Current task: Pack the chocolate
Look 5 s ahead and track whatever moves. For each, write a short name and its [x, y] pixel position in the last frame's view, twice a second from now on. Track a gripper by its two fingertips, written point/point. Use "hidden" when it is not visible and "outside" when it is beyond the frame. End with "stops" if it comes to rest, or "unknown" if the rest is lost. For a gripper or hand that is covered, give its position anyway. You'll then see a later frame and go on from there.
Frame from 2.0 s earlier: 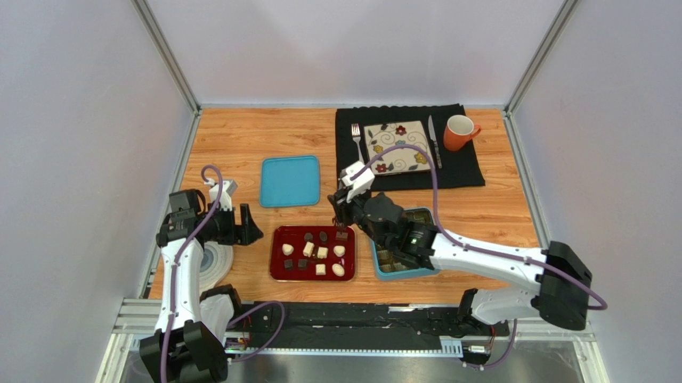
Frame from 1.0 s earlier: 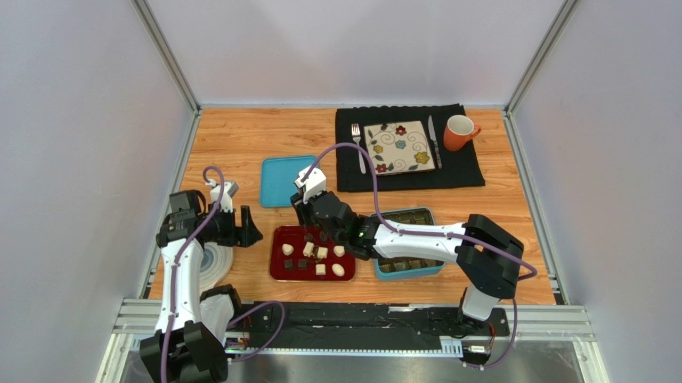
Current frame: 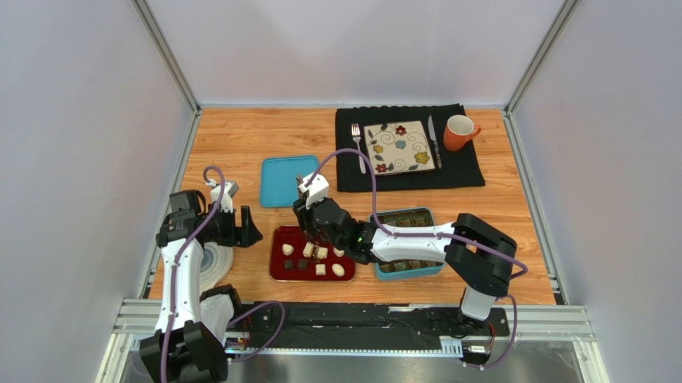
metal tongs: [309, 216] [310, 216] [306, 212] [305, 211] [303, 211] [302, 211] [301, 210] [311, 203] [337, 187] [340, 192] [323, 208]
dark round chocolate: [308, 236] [308, 236] [308, 236] [308, 236] [308, 236] hidden hidden hidden [278, 261] stops
robot's right gripper: [294, 208]/[303, 203] [295, 211]/[305, 205] [292, 208]/[302, 203] [292, 205]/[301, 199] [292, 207]/[301, 202] [290, 212]/[300, 206] [293, 210]/[299, 207] [294, 205]/[299, 202] [319, 188]/[320, 187] [335, 191]/[337, 190] [316, 209]/[318, 208]

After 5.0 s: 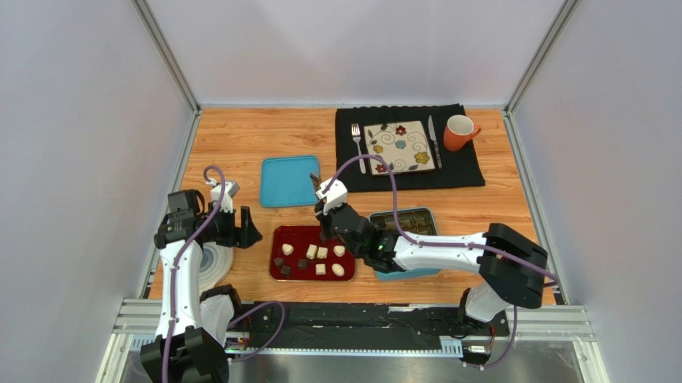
metal tongs: [323, 209] [317, 211] [309, 213] [306, 221] [308, 218] [319, 207] [323, 204] [322, 208] [315, 207] [304, 212] [282, 225]
robot's left gripper: [241, 233]/[261, 236] [241, 233]/[261, 236] [240, 233]/[261, 237] [240, 233]/[261, 237] [241, 233]/[261, 237] [240, 233]/[261, 237] [241, 233]/[261, 237] [241, 233]/[262, 237] [242, 233]/[262, 237] [256, 219]/[273, 222] [262, 208]/[279, 211]
robot's right gripper: [316, 209]/[318, 208] [307, 209]/[309, 208] [301, 212]/[303, 211] [298, 221]/[300, 220] [300, 219]/[302, 218] [311, 203]/[315, 201] [313, 204]/[320, 201] [314, 210]/[327, 205] [311, 211]/[324, 207] [296, 211]/[305, 207] [276, 222]/[284, 217]

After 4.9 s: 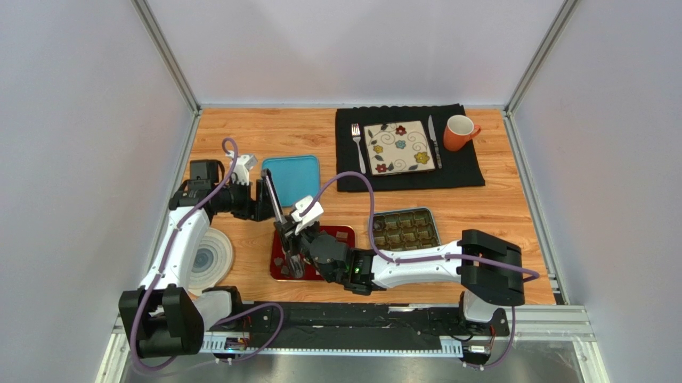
metal tongs: [282, 223] [282, 232] [279, 228] [290, 219] [328, 205] [321, 233] [315, 233] [316, 230] [318, 223] [315, 214] [315, 212]
robot's left gripper: [262, 209]/[278, 213] [271, 200]/[285, 206] [274, 202]/[286, 208] [259, 185]/[279, 195] [276, 180]/[282, 209] [290, 217]/[289, 246] [293, 220]/[290, 248] [296, 237]/[295, 240] stops
robot's right gripper: [276, 222]/[284, 217] [270, 218]/[279, 213] [266, 219]/[271, 215] [282, 209]/[288, 205] [335, 205]/[339, 198] [322, 235]/[321, 227] [320, 231]/[317, 222] [321, 230]/[318, 222] [322, 232]/[313, 190] [343, 216]/[348, 174] [328, 226]/[329, 188]

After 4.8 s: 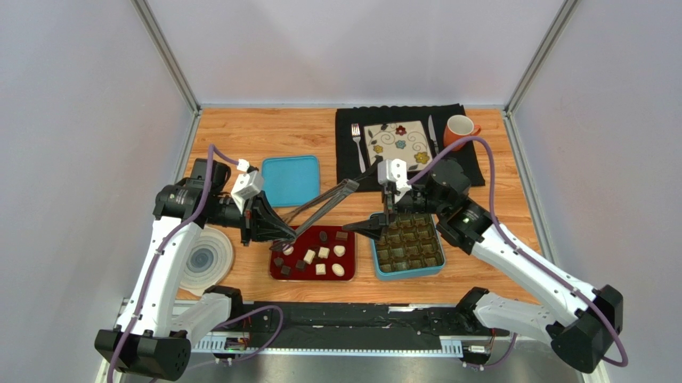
metal tongs: [315, 213] [314, 211] [313, 208] [311, 206] [309, 204] [307, 202] stops
robot's right gripper: [342, 226]/[343, 187] [313, 218]/[314, 181] [306, 223]/[303, 188] [300, 215]/[297, 189] [298, 208]/[297, 197] [300, 210]/[299, 197] [300, 210]/[299, 198] [295, 209]/[294, 197] [301, 210]/[298, 192] [297, 203]/[293, 186] [295, 204]/[290, 188]

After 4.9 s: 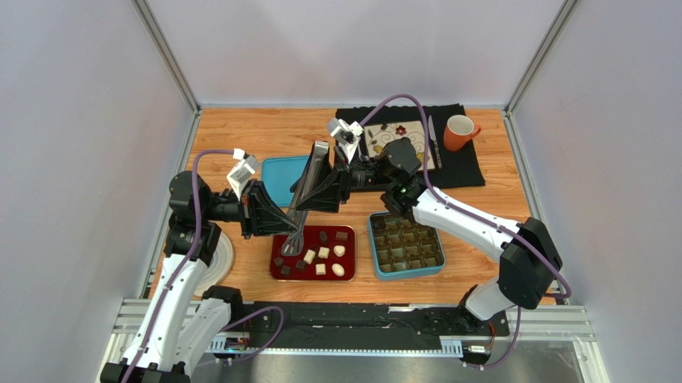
metal tongs: [307, 199] [305, 199] [304, 197] [310, 190] [324, 192] [327, 205] [319, 215] [315, 218] hidden hidden hidden
robot's left gripper: [299, 227]/[299, 227] [299, 227]/[299, 227] [299, 227]/[299, 227] [301, 219]/[297, 233] [277, 183]/[278, 199] [252, 211]/[272, 214] [249, 227]/[270, 232] stops
robot's right gripper: [296, 203]/[291, 188] [293, 202]/[288, 190] [293, 200]/[287, 190] [294, 195]/[293, 191] [319, 190]/[320, 187] [313, 214]/[315, 212] [316, 205]/[320, 203] [314, 204]/[318, 203] [318, 211]/[323, 210] [314, 213]/[325, 210] [317, 212]/[329, 209]

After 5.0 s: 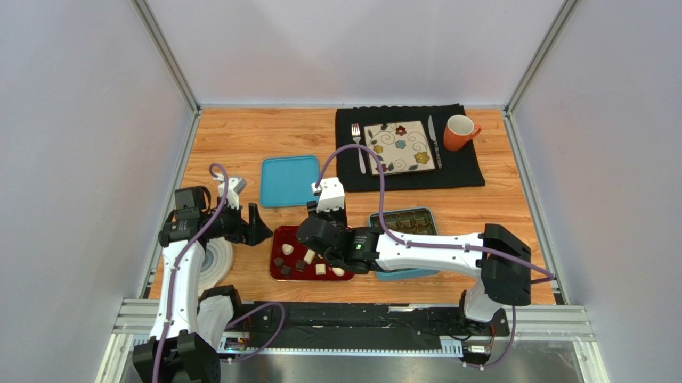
metal tongs: hidden hidden hidden hidden hidden hidden [348, 190] [390, 196] [398, 199] [396, 198] [375, 197]
dark oval chocolate: hidden hidden hidden hidden hidden hidden [338, 218] [377, 221] [381, 224] [378, 224] hidden
robot's right gripper: [318, 212]/[330, 210] [319, 213]/[330, 211] [315, 215]/[326, 213] [315, 216]/[327, 214] [316, 214]/[328, 212] [320, 213]/[322, 212] [349, 187]/[352, 187] [400, 190]/[403, 190] [398, 191]/[406, 191] [396, 192]/[407, 192] [379, 196]/[384, 196]

